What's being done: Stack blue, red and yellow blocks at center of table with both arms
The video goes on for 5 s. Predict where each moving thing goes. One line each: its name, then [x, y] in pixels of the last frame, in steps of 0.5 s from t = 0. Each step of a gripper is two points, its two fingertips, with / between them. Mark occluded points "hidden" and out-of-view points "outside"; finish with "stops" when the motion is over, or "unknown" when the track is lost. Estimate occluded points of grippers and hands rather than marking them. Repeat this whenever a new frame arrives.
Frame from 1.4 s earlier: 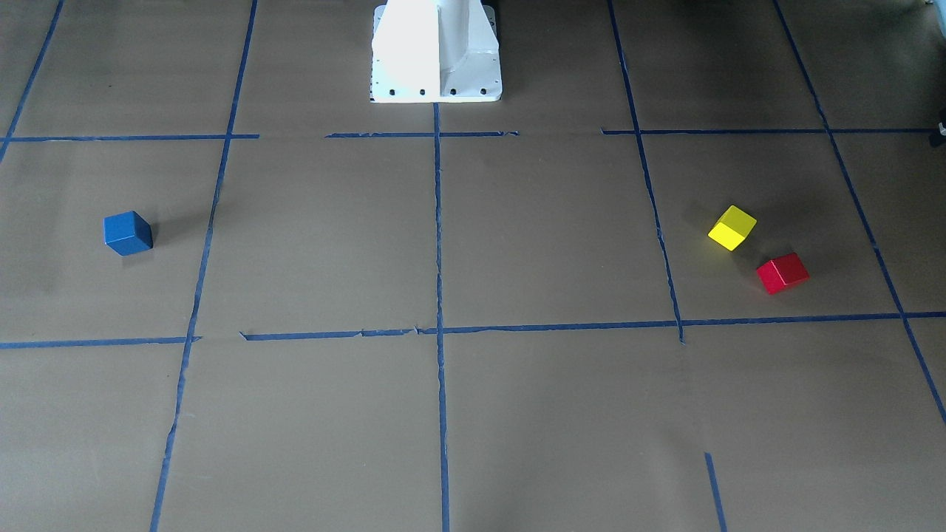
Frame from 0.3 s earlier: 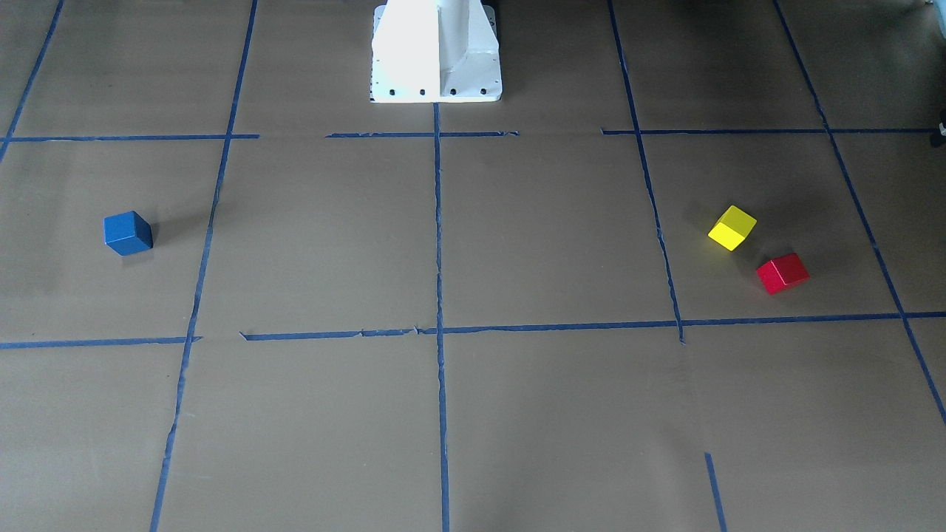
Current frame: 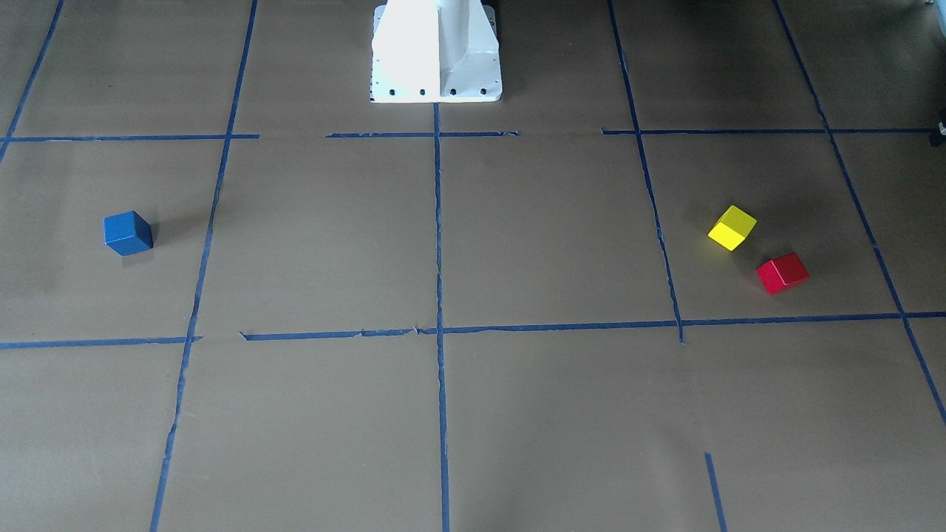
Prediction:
blue block: [129, 233] [129, 233] [129, 233] [129, 233] [129, 233] [129, 233] [140, 234] [195, 234] [250, 235] [311, 236] [408, 244]
robot's left gripper: outside/[933, 142] outside/[917, 137] stops
robot's right gripper: outside outside [21, 210]/outside [96, 215]/[42, 230] [148, 220]/[95, 233] [154, 220]/[101, 233] [155, 221]/[105, 235] [152, 228]/[115, 238] [184, 240]/[154, 250] [331, 227]/[301, 233] [436, 237]/[407, 238]

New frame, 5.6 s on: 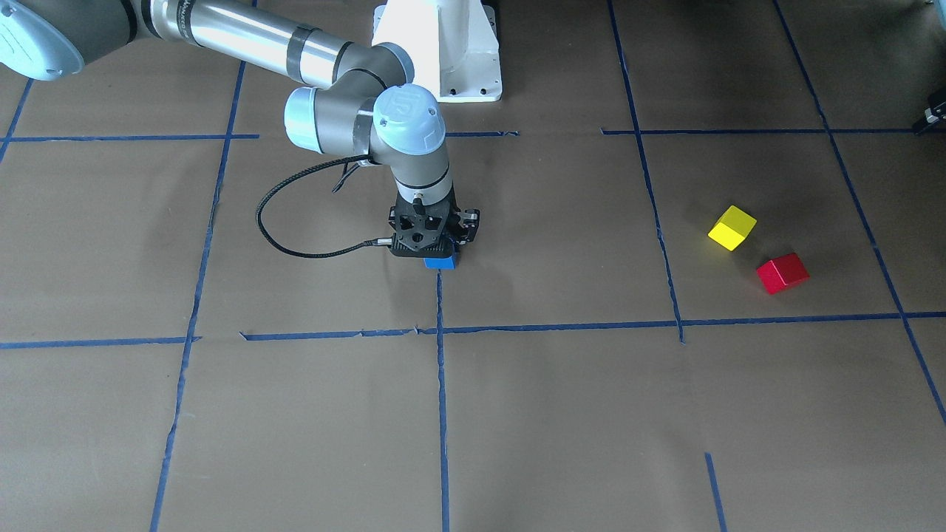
red block: [782, 273] [782, 273] [782, 273] [782, 273] [782, 273] [782, 273] [782, 273] [778, 276] [772, 280] [751, 282] [642, 271]
robot's left gripper: outside/[916, 131] outside/[916, 131] outside/[915, 131] [918, 173]/[870, 161] [851, 216]/[802, 216] [821, 253]/[777, 264] [809, 257]/[766, 270] [805, 262]/[762, 275] [794, 268]/[765, 277] [770, 283]/[743, 288] [690, 287]/[658, 290]
robot's right gripper: [455, 249]/[427, 248] [452, 246]/[422, 247] [466, 235]/[415, 237] [413, 203]/[356, 206] [324, 185]/[265, 191] [312, 185]/[253, 190] [313, 183]/[253, 188] [312, 182]/[253, 187] [313, 182]/[254, 187] [312, 178]/[252, 184] [285, 172]/[225, 177]

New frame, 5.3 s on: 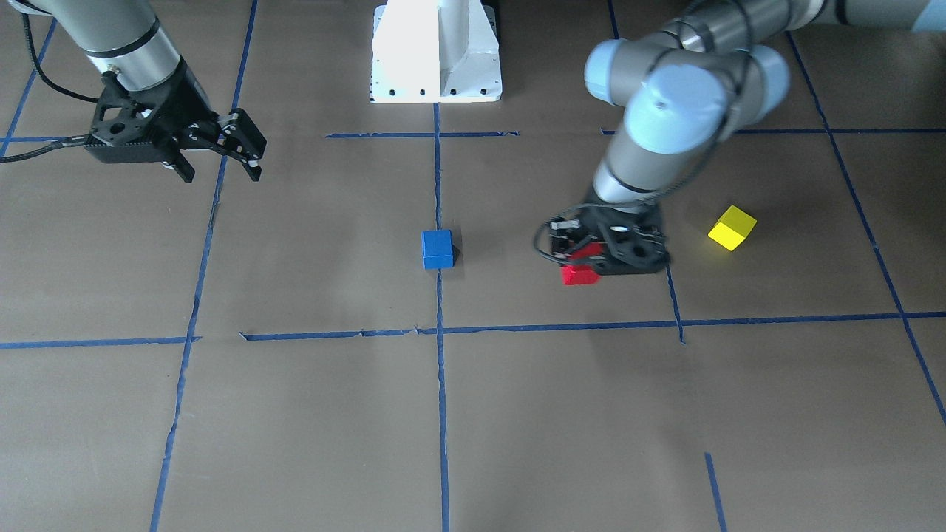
red block: [581, 265] [527, 257] [472, 249] [434, 244] [436, 243] [438, 241] stops
robot's left gripper: [604, 265]/[571, 266] [483, 243]/[451, 243] [452, 246]/[420, 247] [449, 243]/[417, 244] [450, 242]/[418, 244] [456, 239]/[425, 241] [454, 236]/[423, 238] [453, 235]/[422, 237] [459, 231]/[410, 233] [485, 208]/[428, 205] [599, 198]/[542, 188]
robot's right gripper: [258, 176]/[197, 178] [221, 183]/[160, 183] [205, 186]/[144, 186] stops

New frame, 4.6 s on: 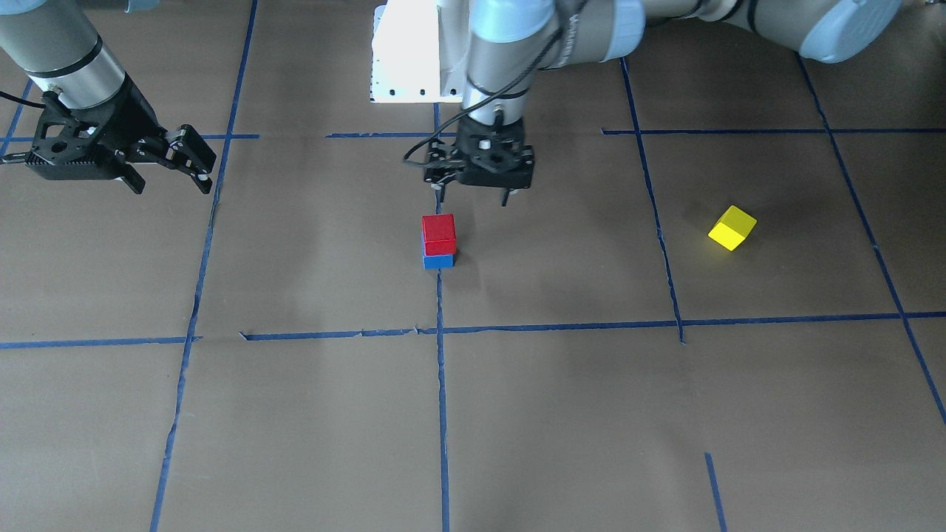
robot's left gripper: [503, 205]/[446, 201] [624, 200]/[567, 188] [720, 208]/[666, 189] [769, 222]/[717, 201] [782, 234]/[732, 213] [767, 237]/[720, 216] [758, 236]/[711, 217] [749, 233]/[703, 214] [747, 236]/[704, 218] [744, 236]/[709, 222] [733, 237]/[705, 225]

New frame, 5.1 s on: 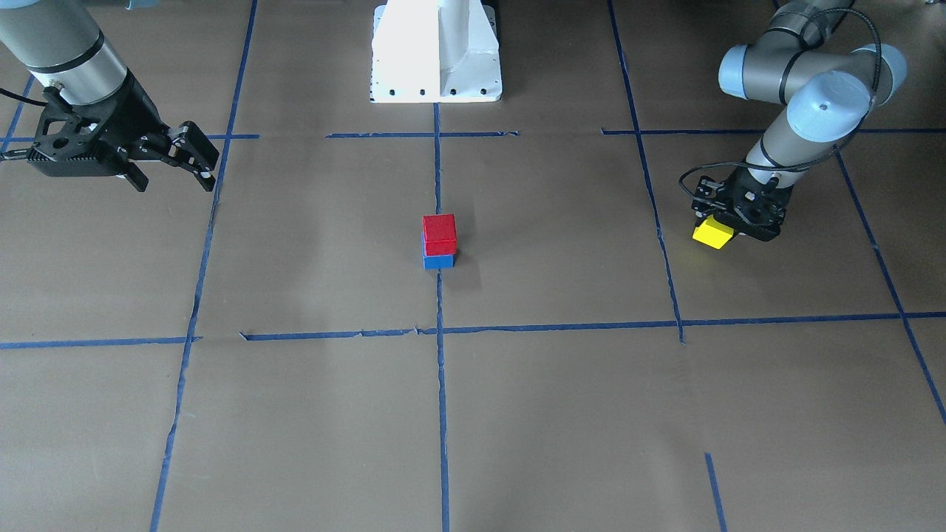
yellow block: [715, 228] [619, 221] [523, 215] [452, 210] [448, 212] [443, 214] stops
robot's left gripper: [726, 237]/[698, 226] [630, 226]/[598, 218] [516, 213]/[483, 209] [464, 215]/[430, 213] [456, 215]/[423, 216] [457, 219]/[424, 221] [455, 219]/[422, 221] [455, 220]/[421, 222] [463, 216]/[407, 220] [485, 210]/[424, 211] [641, 189]/[581, 181]
robot's right gripper: [210, 187]/[149, 187] [204, 185]/[143, 187] [187, 184]/[125, 187] [185, 185]/[123, 188] [185, 185]/[123, 188] [185, 185]/[123, 188] [185, 184]/[123, 187] [185, 183]/[123, 186] [185, 183]/[123, 186] [176, 185]/[114, 189] [115, 190]/[47, 197]

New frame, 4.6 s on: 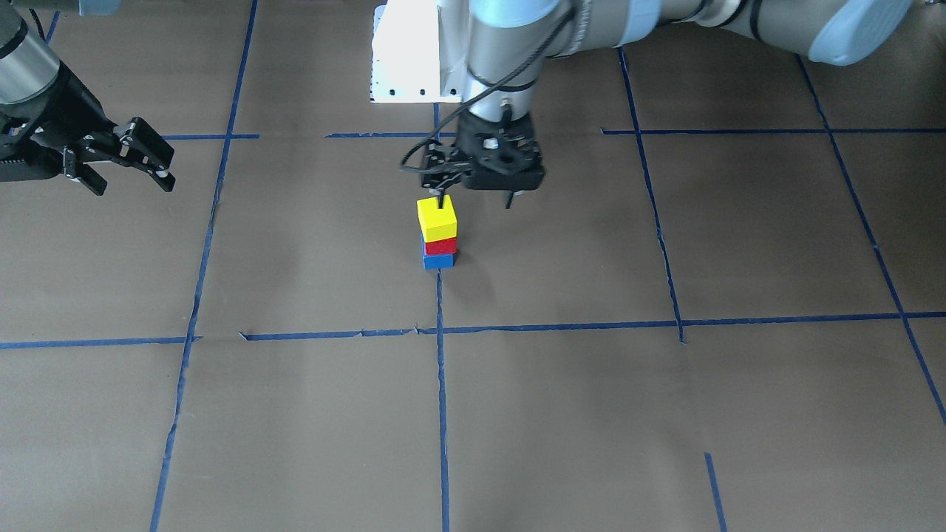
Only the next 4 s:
robot's left gripper: [505, 207]/[444, 207] [682, 185]/[622, 176] [872, 167]/[808, 149] outside/[945, 156] outside outside outside outside outside
robot's right gripper: [170, 186]/[107, 190] [93, 190]/[24, 198] outside outside outside stops

